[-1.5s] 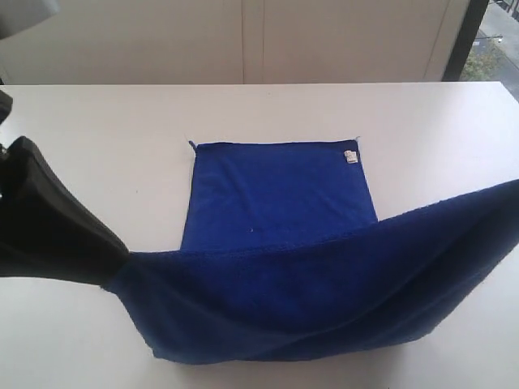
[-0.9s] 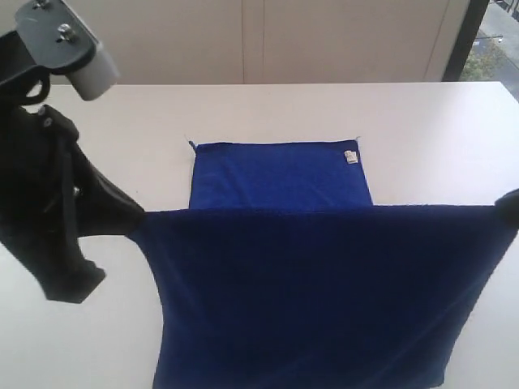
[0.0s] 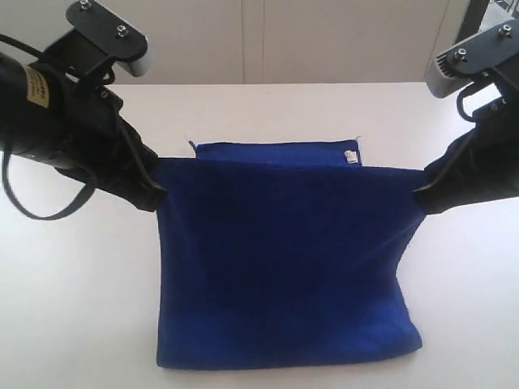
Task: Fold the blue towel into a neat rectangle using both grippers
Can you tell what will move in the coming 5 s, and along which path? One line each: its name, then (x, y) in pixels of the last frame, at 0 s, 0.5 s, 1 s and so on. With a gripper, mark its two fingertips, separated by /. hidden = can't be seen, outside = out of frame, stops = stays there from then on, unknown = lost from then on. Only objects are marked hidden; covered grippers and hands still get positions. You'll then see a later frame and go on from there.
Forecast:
blue towel: (282, 256) (281, 244) (280, 233) (290, 228) (287, 232) (286, 231) (287, 214) (285, 218) (284, 221) (284, 213) (280, 209)
robot's left gripper: (156, 150)/(159, 152) (168, 127)/(171, 129) (157, 102)/(160, 104) (175, 109)/(178, 111) (169, 119)/(172, 120) (175, 116)/(178, 117) (176, 110)/(179, 112) (180, 88)/(183, 89) (189, 119)/(191, 120) (182, 115)/(185, 116) (188, 84)/(190, 85)
robot's right gripper: (433, 176)/(433, 176) (438, 135)/(439, 135) (419, 140)/(419, 139) (418, 124)/(419, 124) (404, 125)/(404, 124) (397, 122)/(398, 122) (393, 114)/(394, 114) (390, 89)/(391, 89) (372, 125)/(372, 125) (361, 121)/(362, 121) (367, 83)/(367, 83)

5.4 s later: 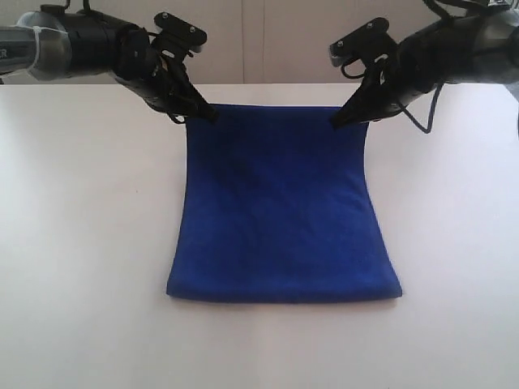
robot's left gripper: (190, 104)/(192, 105) (193, 100)/(195, 101) (195, 105)/(197, 106) (186, 98)/(209, 110) (177, 110)/(196, 119) (154, 130)/(157, 132) (127, 165)/(130, 166) (149, 246)/(152, 247) (171, 273)/(174, 274) (174, 283)/(177, 284) (172, 288)/(174, 289)
robot's right gripper: (366, 110)/(366, 109) (366, 116)/(367, 115) (367, 110)/(367, 110) (358, 111)/(373, 103) (361, 120)/(380, 111) (396, 137)/(396, 137) (403, 170)/(403, 170) (398, 236)/(398, 236) (396, 234)/(396, 234) stops

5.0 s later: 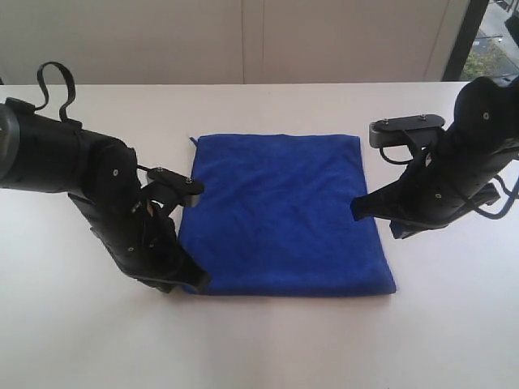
blue towel: (278, 220) (278, 220) (278, 220) (278, 220) (278, 220) (278, 220) (278, 220) (277, 220) (274, 222) (267, 231) (261, 240)
robot's left gripper: (172, 288)/(174, 289) (138, 255)/(140, 258) (178, 260)/(179, 263) (185, 249)/(185, 252) (192, 263)/(192, 290) (184, 278)/(181, 306) (183, 270)/(181, 298) (181, 275)/(178, 302) (177, 291)/(177, 294) (162, 296)/(162, 300) (153, 301)/(153, 304)
robot's right gripper: (396, 233)/(396, 233) (405, 218)/(405, 218) (381, 260)/(386, 250) (377, 292)/(382, 256) (376, 304)/(377, 267) (375, 313)/(376, 278) (374, 302)/(375, 265) (379, 308)/(381, 271) (378, 298)/(379, 284) (381, 297)/(381, 294) (377, 294)/(377, 292)

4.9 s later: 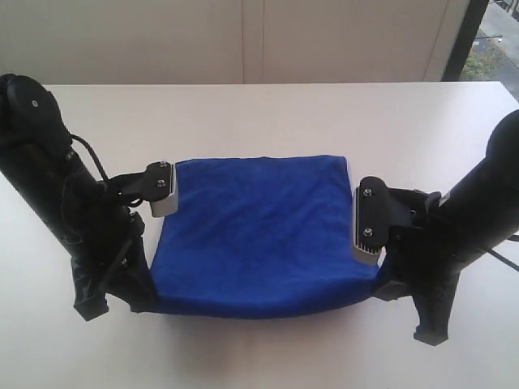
blue towel: (261, 239) (260, 242) (263, 253) (263, 253) (263, 253) (263, 253) (262, 251) (263, 238) (263, 224) (258, 212) (254, 205)
robot's left gripper: (154, 302)/(154, 305) (151, 296)/(151, 300) (150, 297)/(150, 300) (151, 296)/(151, 300) (151, 296)/(151, 300) (151, 295)/(152, 299) (152, 295)/(152, 299) (149, 303)/(149, 306) (167, 222)/(169, 225) (156, 174)/(158, 177) (156, 163)/(159, 165)
robot's right gripper: (378, 295)/(378, 293) (376, 307)/(376, 304) (379, 328)/(377, 292) (384, 378)/(379, 336) (376, 362)/(375, 322) (372, 373)/(372, 340) (369, 346)/(369, 338) (371, 311)/(371, 309) (363, 232)/(363, 230) (350, 179)/(350, 178) (344, 166)/(345, 165)

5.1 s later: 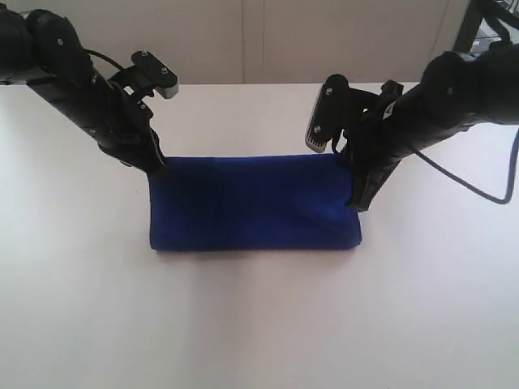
blue towel: (254, 203) (259, 192) (260, 183) (259, 181) (260, 177) (260, 179) (259, 185) stops
robot's left gripper: (160, 160)/(162, 162) (170, 145)/(173, 147) (169, 126)/(171, 129) (174, 129)/(176, 131) (177, 133)/(179, 135) (176, 131)/(180, 135) (169, 124)/(187, 141) (182, 156)/(184, 158) (185, 200)/(187, 201) (185, 206)/(187, 207) (185, 206)/(187, 207)
robot's right gripper: (343, 164)/(344, 163) (354, 148)/(355, 147) (348, 133)/(348, 132) (341, 137)/(342, 136) (345, 139)/(345, 138) (342, 141)/(347, 131) (341, 143)/(348, 128) (342, 118)/(342, 118) (333, 156)/(334, 156) (339, 160)/(339, 160) (340, 147)/(345, 146)

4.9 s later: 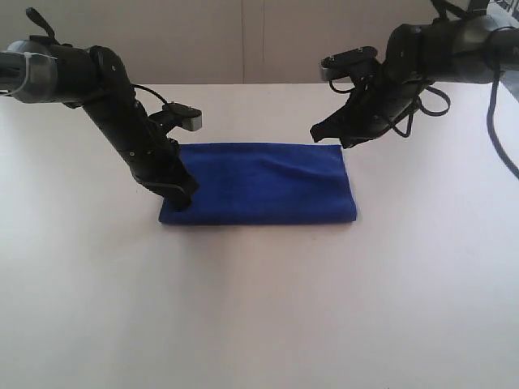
robot's right gripper: (343, 145)/(344, 145) (336, 160)/(349, 159) (330, 163)/(343, 162) (336, 162)/(336, 162) (337, 152)/(338, 152) (329, 154)/(343, 154) (331, 160)/(340, 160) (338, 150)/(338, 150) (339, 153)/(344, 153) (337, 146)/(340, 146) (338, 140)/(339, 140)

